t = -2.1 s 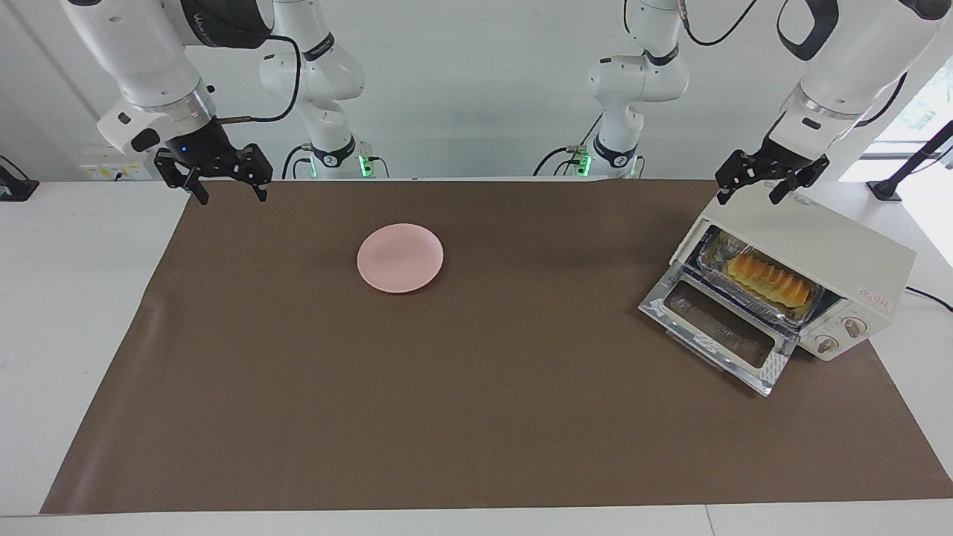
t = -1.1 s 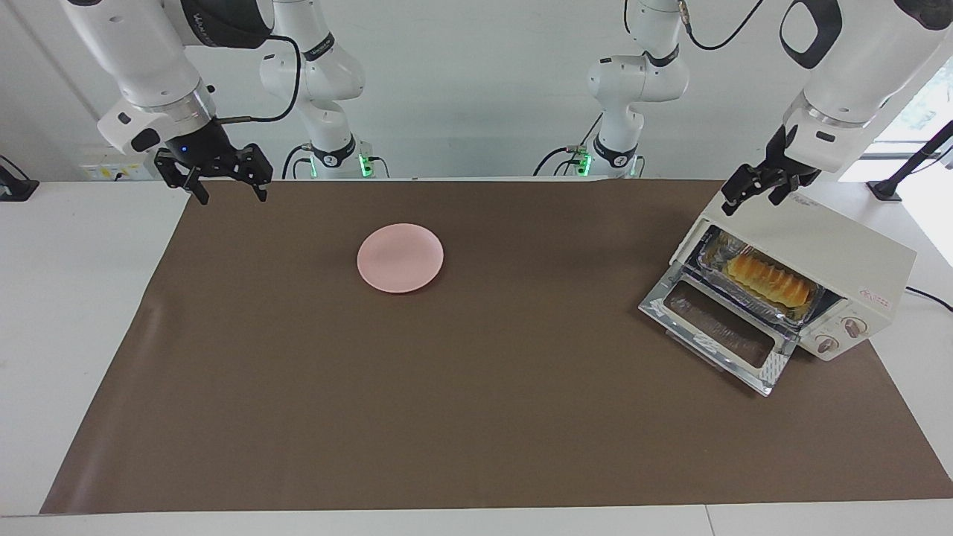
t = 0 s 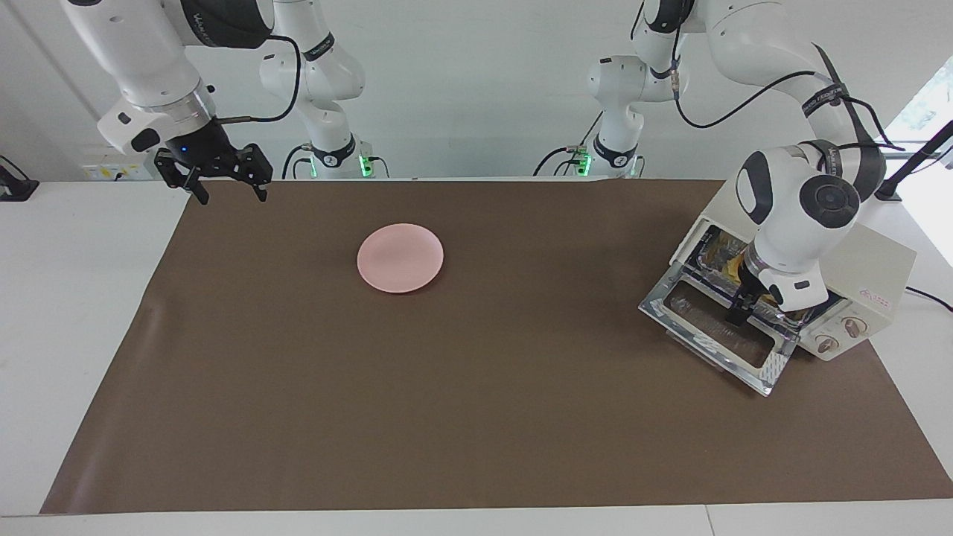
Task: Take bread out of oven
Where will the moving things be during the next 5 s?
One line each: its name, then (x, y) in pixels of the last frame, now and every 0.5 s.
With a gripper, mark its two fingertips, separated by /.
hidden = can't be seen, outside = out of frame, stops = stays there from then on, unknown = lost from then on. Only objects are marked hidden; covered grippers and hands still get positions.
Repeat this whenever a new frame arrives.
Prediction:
foil tray: (758, 278) (758, 278) (751, 287) (682, 297) (577, 305) (541, 308) stops
golden bread loaf: (768, 280) (768, 280) (763, 290) (690, 304) (579, 315) (547, 321) stops
robot's left gripper: (734, 320)/(750, 283) (730, 319)/(743, 285) (726, 303)/(728, 300) (655, 320)/(656, 320) (537, 302)/(538, 302) (507, 303)/(509, 303) (544, 306)/(581, 299) (688, 239)/(732, 225) (709, 208)/(751, 195) (716, 210)/(760, 199) (715, 213)/(761, 205)
robot's right gripper: (207, 200)/(261, 197) (207, 200)/(261, 197) (207, 200)/(261, 197) (207, 200)/(261, 197) (207, 200)/(261, 197) (207, 200)/(261, 197) (208, 200)/(262, 197) (250, 200)/(303, 198) (371, 245)/(418, 247) (465, 292)/(507, 299) (487, 312)/(527, 320)

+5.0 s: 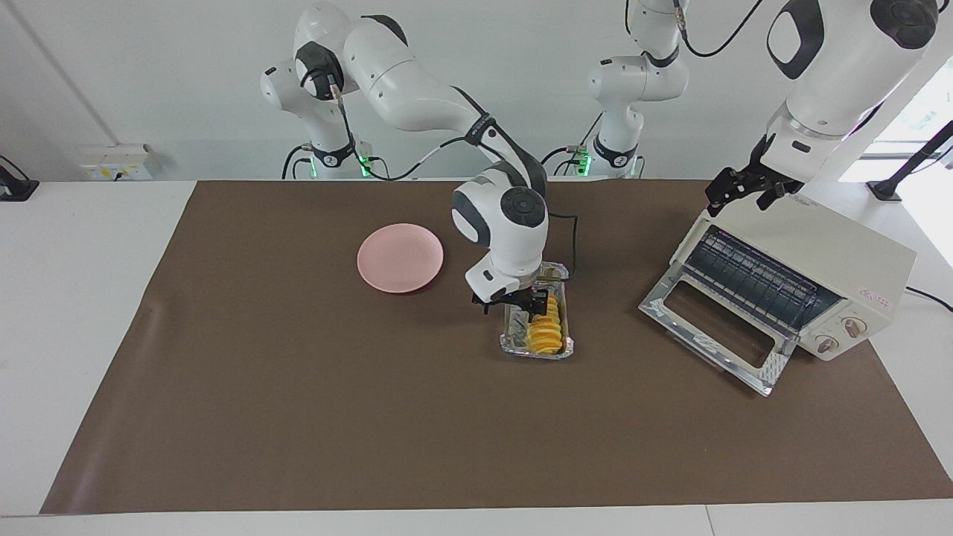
foil tray: (536, 308) (536, 308) (539, 312) (497, 312) (407, 328) (357, 345) (347, 350) stops
golden bread loaf: (543, 322) (543, 322) (546, 323) (503, 326) (417, 342) (369, 357) (360, 362) stops
robot's right gripper: (488, 312)/(528, 320) (496, 319)/(517, 323) (509, 323)/(510, 323) (470, 324)/(471, 324) (372, 339)/(373, 338) (322, 364)/(322, 364) (317, 366)/(321, 366) (314, 363)/(323, 363) (298, 351)/(339, 351) (330, 344)/(373, 347) (332, 347)/(374, 350)

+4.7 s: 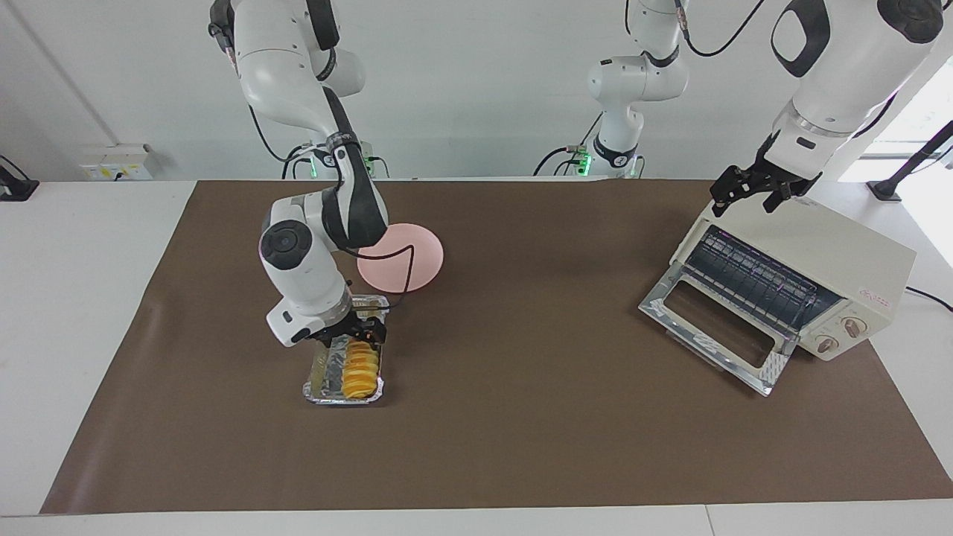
golden bread loaf: (360, 362) (360, 362) (357, 365) (354, 365) (347, 345) (370, 283) (385, 262) (396, 261) (403, 260) stops
robot's right gripper: (330, 344)/(373, 347) (333, 348)/(375, 351) (348, 354)/(367, 356) (353, 351)/(357, 352) (346, 329)/(351, 329) (366, 264)/(371, 265) (391, 238)/(395, 238) (396, 249)/(400, 249) (395, 250)/(408, 251) (373, 236)/(413, 239) (308, 201)/(357, 200)

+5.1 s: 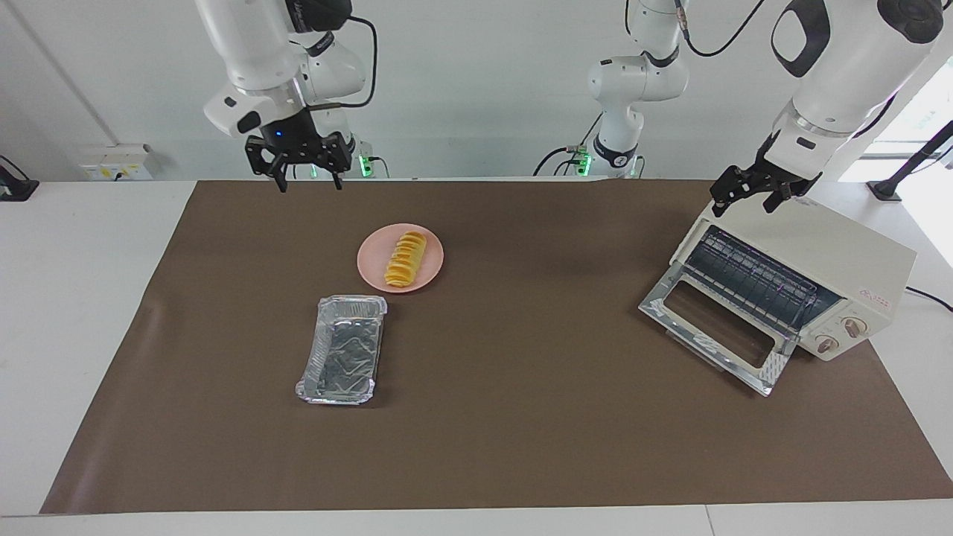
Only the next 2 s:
robot's right gripper: (287, 189)/(338, 187) (233, 159)/(288, 153) (222, 177)/(275, 172) (213, 193)/(267, 188) (211, 184)/(265, 180)

